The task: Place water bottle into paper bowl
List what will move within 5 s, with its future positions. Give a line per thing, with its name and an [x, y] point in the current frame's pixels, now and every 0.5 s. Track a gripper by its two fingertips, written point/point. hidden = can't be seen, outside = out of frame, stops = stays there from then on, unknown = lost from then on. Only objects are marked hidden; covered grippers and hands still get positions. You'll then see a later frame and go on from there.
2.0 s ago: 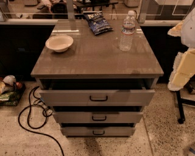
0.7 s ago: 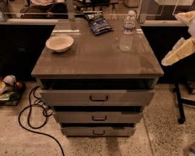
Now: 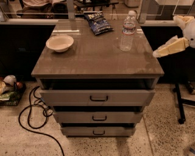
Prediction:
clear plastic water bottle: [128, 32] [128, 32] [128, 32] [128, 32] [128, 32] [128, 32] [128, 32] [128, 32] [128, 32] [127, 32] [123, 27]
white gripper with yellow fingers: [154, 55]/[174, 18] [150, 50]/[169, 21] [145, 48]/[165, 20] [138, 43]/[156, 20] [130, 38]/[146, 19] [128, 36]/[143, 20] [127, 36]/[141, 21] [123, 34]/[135, 21] [120, 30]/[128, 22] [120, 29]/[126, 23] [116, 23]/[121, 18]

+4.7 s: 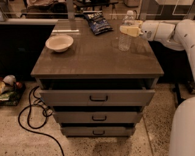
clear plastic water bottle: [127, 32] [121, 25] [115, 18] [106, 10] [91, 2] [79, 6] [67, 10] [59, 13] [58, 14] [58, 17] [58, 21]
white gripper with yellow fingers: [120, 29]/[125, 23] [114, 21]/[118, 16] [107, 13]/[112, 9] [98, 6]/[102, 3] [83, 0]/[88, 0] [70, 3]/[75, 1] [58, 6]/[62, 3] [49, 8]/[53, 4] [48, 9]/[53, 5] [48, 13]/[53, 8] [48, 17]/[53, 12]

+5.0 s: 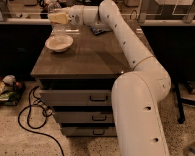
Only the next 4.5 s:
clear plastic water bottle: [58, 21] [57, 24] [55, 27] [56, 29] [56, 30] stops
white gripper with yellow fingers: [48, 17]/[53, 12] [48, 20]/[52, 14] [46, 23]/[51, 17] [48, 26]/[52, 20] [48, 28]/[53, 22] [48, 29]/[52, 23] [48, 29]/[53, 23] [48, 29]/[53, 23] [48, 30]/[54, 23] [47, 31]/[55, 22]

